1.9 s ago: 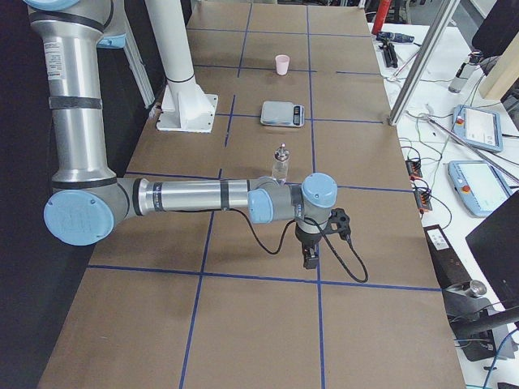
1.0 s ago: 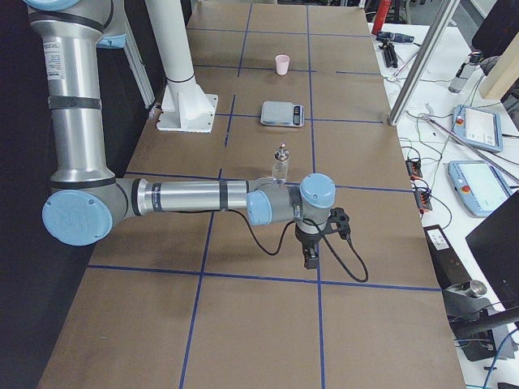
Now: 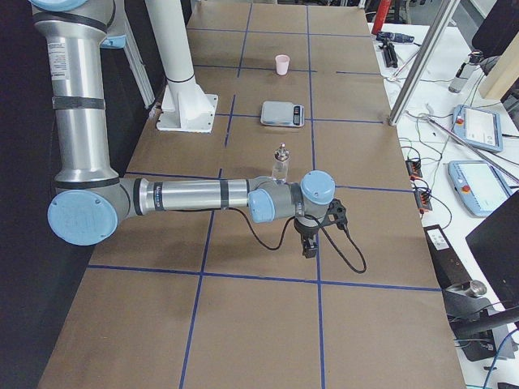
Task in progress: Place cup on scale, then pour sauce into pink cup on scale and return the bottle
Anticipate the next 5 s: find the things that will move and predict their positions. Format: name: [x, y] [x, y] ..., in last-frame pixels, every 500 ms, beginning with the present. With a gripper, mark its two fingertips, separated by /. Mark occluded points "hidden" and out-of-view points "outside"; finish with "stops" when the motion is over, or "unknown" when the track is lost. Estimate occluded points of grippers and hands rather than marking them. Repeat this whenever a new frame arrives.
pink cup: [282, 64] [282, 64] [282, 64] [282, 64] [282, 64] [283, 65] [284, 69] [289, 82] [284, 92] [281, 98] [280, 100]
robot's left gripper: outside/[296, 4] [298, 18]/[295, 23] [286, 44]/[284, 49] [281, 53]/[278, 58] [278, 58]/[276, 62] [278, 62]/[278, 62] [285, 63]/[285, 63] [289, 79]/[289, 79] [283, 90]/[283, 91] [276, 93]/[276, 94] [277, 95]/[277, 96]
robot's right gripper: [298, 228]/[305, 253] [300, 219]/[307, 243] [300, 217]/[307, 241] [299, 218]/[306, 241] [298, 219]/[305, 242] [298, 219]/[305, 243] [302, 213]/[310, 236] [306, 200]/[314, 222] stops

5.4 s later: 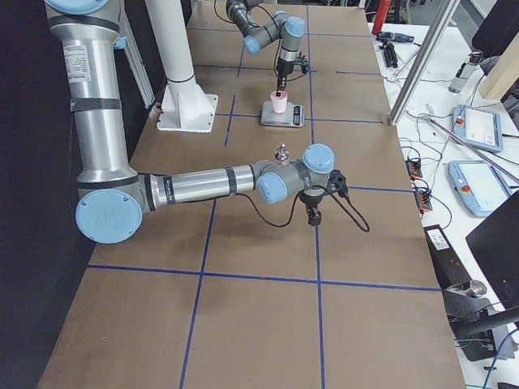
robot's left gripper: [277, 97]/[277, 97] [277, 97]/[277, 98] [277, 94]/[277, 100] [280, 75]/[281, 80] [293, 56]/[295, 60] [301, 50]/[303, 54] [305, 48]/[307, 53] [309, 42]/[310, 48] [311, 38]/[311, 45] stops
robot's right gripper: [303, 200]/[311, 222] [303, 200]/[311, 222] [303, 200]/[311, 222] [306, 189]/[313, 211] [300, 173]/[306, 195] [282, 173]/[289, 193] [262, 161]/[271, 179] [265, 156]/[272, 173] [271, 155]/[275, 172] [273, 154]/[275, 171] [276, 157]/[276, 174]

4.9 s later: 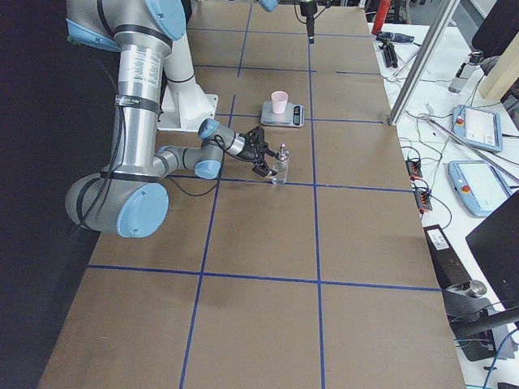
clear glass sauce bottle with metal spout: [281, 165] [281, 165] [281, 165] [281, 165] [281, 165] [281, 164] [281, 162] [281, 154] [281, 134] [281, 115] [280, 104]
robot's right gripper: [275, 157]/[276, 174] [279, 158]/[279, 175] [281, 161]/[280, 177] [282, 163]/[281, 180] [283, 164]/[283, 180] [283, 164]/[283, 179] [284, 164]/[284, 175] [286, 157]/[286, 167] [287, 140]/[289, 147] [286, 116]/[288, 121] [279, 108]/[282, 112]

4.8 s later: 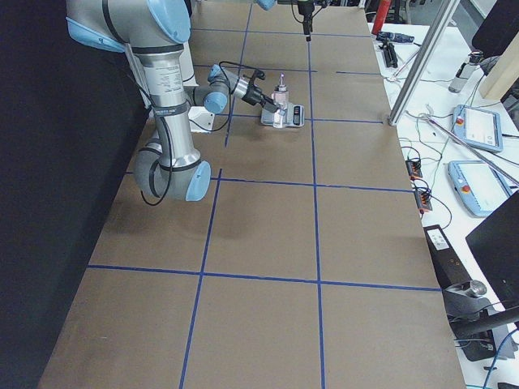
clear glass sauce bottle with metal spout: [281, 104] [278, 104] [277, 104] [279, 106] [282, 108] [285, 109] [289, 109] [292, 109] [293, 106] [294, 104] [295, 102]
robot's left gripper: [310, 33]/[308, 42] [316, 23]/[311, 32] [320, 10]/[314, 19] stops
robot's right gripper: [282, 109]/[284, 113] [278, 111]/[281, 111] [279, 114]/[284, 109] [282, 117]/[287, 109] [284, 117]/[289, 108] [288, 117]/[293, 107] [291, 116]/[296, 105] [294, 116]/[298, 103] [295, 114]/[299, 101] [295, 111]/[300, 97] [296, 111]/[300, 96]

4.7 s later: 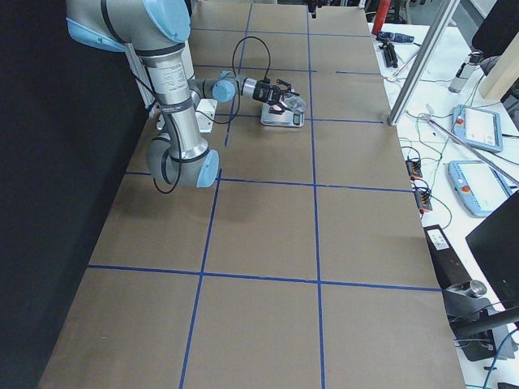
clear glass sauce bottle with metal spout: [294, 103] [295, 101] [295, 101] [293, 104] [291, 111] [289, 121] [287, 131] [286, 141] [286, 149] [286, 157] [285, 159]
robot's right gripper: [295, 111]/[300, 97] [296, 110]/[300, 96] [296, 108]/[300, 93] [294, 110]/[299, 96] [292, 113]/[296, 103] [289, 114]/[292, 113] [288, 127]/[289, 134] [291, 143]/[289, 153] [291, 155]/[288, 166] [291, 157]/[287, 168] [290, 162]/[286, 173]

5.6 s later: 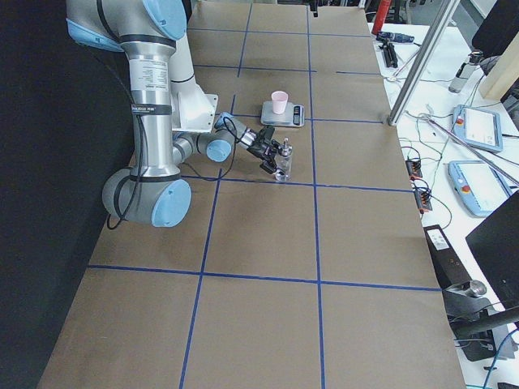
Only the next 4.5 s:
robot's left gripper: [320, 8]/[315, 18] [320, 8]/[315, 18] [320, 8]/[315, 18] [319, 9]/[315, 19] [321, 11]/[316, 21] [323, 8]/[318, 18] [328, 1]/[322, 10] outside outside outside
robot's right gripper: [290, 161]/[285, 174] [288, 158]/[283, 173] [276, 156]/[272, 172] [262, 159]/[258, 175] [257, 172]/[256, 185] [264, 187]/[269, 202] [291, 203]/[301, 223] [310, 206]/[321, 229] [306, 217]/[314, 243] [305, 218]/[313, 244]

